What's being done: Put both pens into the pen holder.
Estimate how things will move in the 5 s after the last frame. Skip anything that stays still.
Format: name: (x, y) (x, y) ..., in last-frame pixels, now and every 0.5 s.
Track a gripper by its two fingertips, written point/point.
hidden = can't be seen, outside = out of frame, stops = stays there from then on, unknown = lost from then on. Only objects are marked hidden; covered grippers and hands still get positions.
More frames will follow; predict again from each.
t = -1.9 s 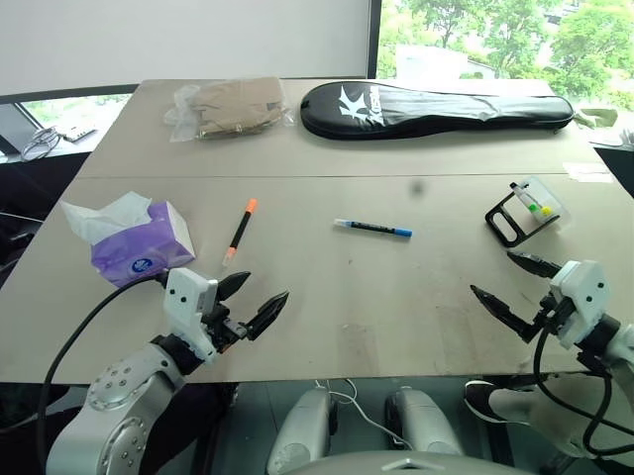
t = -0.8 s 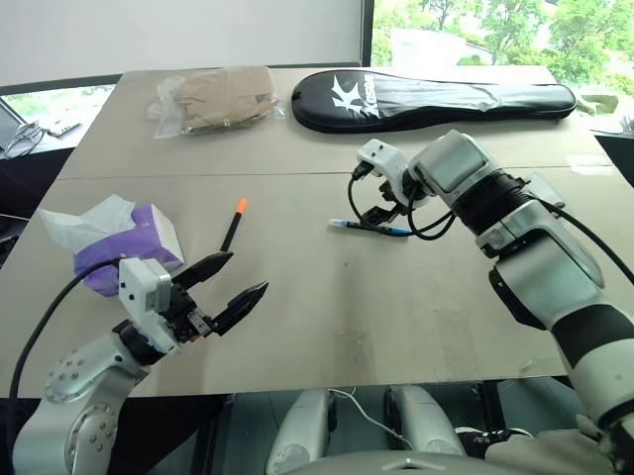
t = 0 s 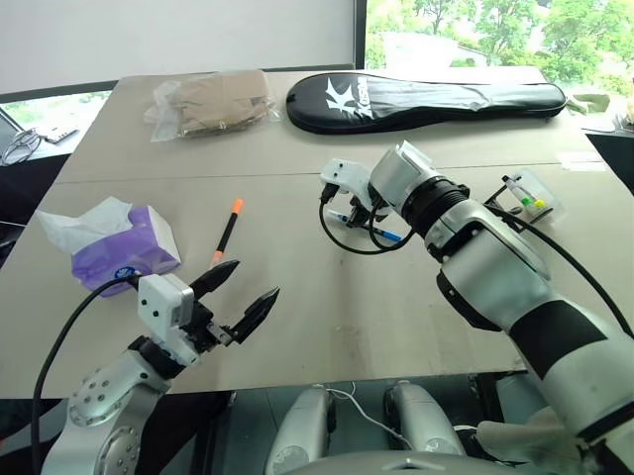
black pen with blue cap: (366, 226) (479, 143) (529, 128) (530, 137) (510, 168) (488, 206) (488, 206) (488, 206) (489, 203) (501, 187) (513, 171)
left gripper: (240, 260)/(279, 287) (279, 222)/(314, 253) (323, 206)/(349, 245) (330, 203)/(356, 240) (322, 206)/(350, 241) (314, 210)/(344, 242) (315, 210)/(344, 242) (313, 215)/(343, 246) stops
right gripper: (359, 226)/(365, 220) (475, 141)/(478, 134) (524, 125)/(527, 118) (522, 134)/(528, 127) (504, 167)/(526, 148) (484, 206)/(524, 170) (475, 231)/(470, 195) (471, 222)/(462, 198) (468, 209)/(467, 201) (481, 187)/(485, 179) (494, 165)/(502, 156)

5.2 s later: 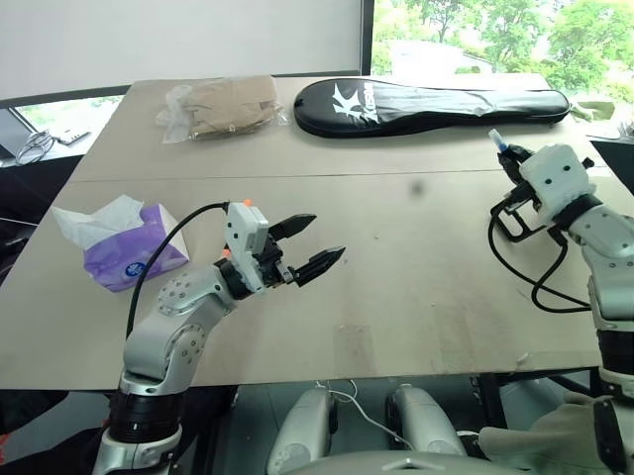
black pen with blue cap: (518, 164) (521, 172) (528, 181) hidden (548, 199) stops
black pen with orange cap: (234, 234) (234, 234) (234, 234) (234, 234) (234, 234) (236, 231) (256, 226) (336, 222) (375, 226) (459, 180) (565, 131)
left gripper: (317, 216)/(346, 247) (316, 216)/(345, 247) (315, 216)/(344, 247) (272, 209)/(314, 224) (223, 226)/(264, 230) (219, 238)/(242, 241) (248, 235)/(256, 237) (324, 235)/(328, 241) (343, 236)/(347, 246) (341, 209)/(355, 230) (347, 196)/(366, 223)
right gripper: (499, 156)/(509, 147) (502, 163)/(517, 150) (509, 172)/(529, 154) (480, 199)/(517, 164) (428, 255)/(455, 205) (399, 279)/(421, 222) (387, 265)/(411, 215) (364, 224)/(388, 205) (368, 214)/(384, 203) (452, 168)/(465, 161) (551, 123)/(560, 117)

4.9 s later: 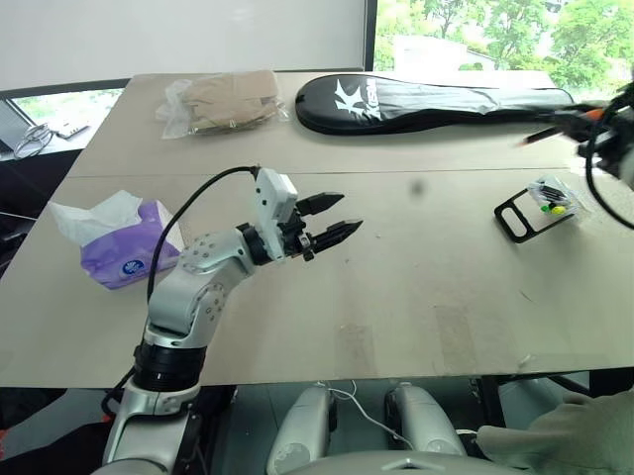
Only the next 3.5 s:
black pen with orange cap: (561, 128) (582, 145) (592, 156) (572, 150) (568, 170) (542, 194) (544, 199) (560, 201)
left gripper: (345, 195)/(364, 221) (357, 203)/(375, 230) (367, 209)/(382, 237) (364, 212)/(380, 240) (364, 210)/(381, 239) (360, 212)/(377, 241) (344, 219)/(362, 244) (296, 234)/(320, 249)
right gripper: (548, 118)/(557, 112) (563, 142)/(573, 138) (571, 158)/(580, 155) (554, 148)/(564, 146) (557, 166)/(566, 162) (521, 202)/(535, 192) (490, 216)/(521, 195) (434, 266)/(469, 237)

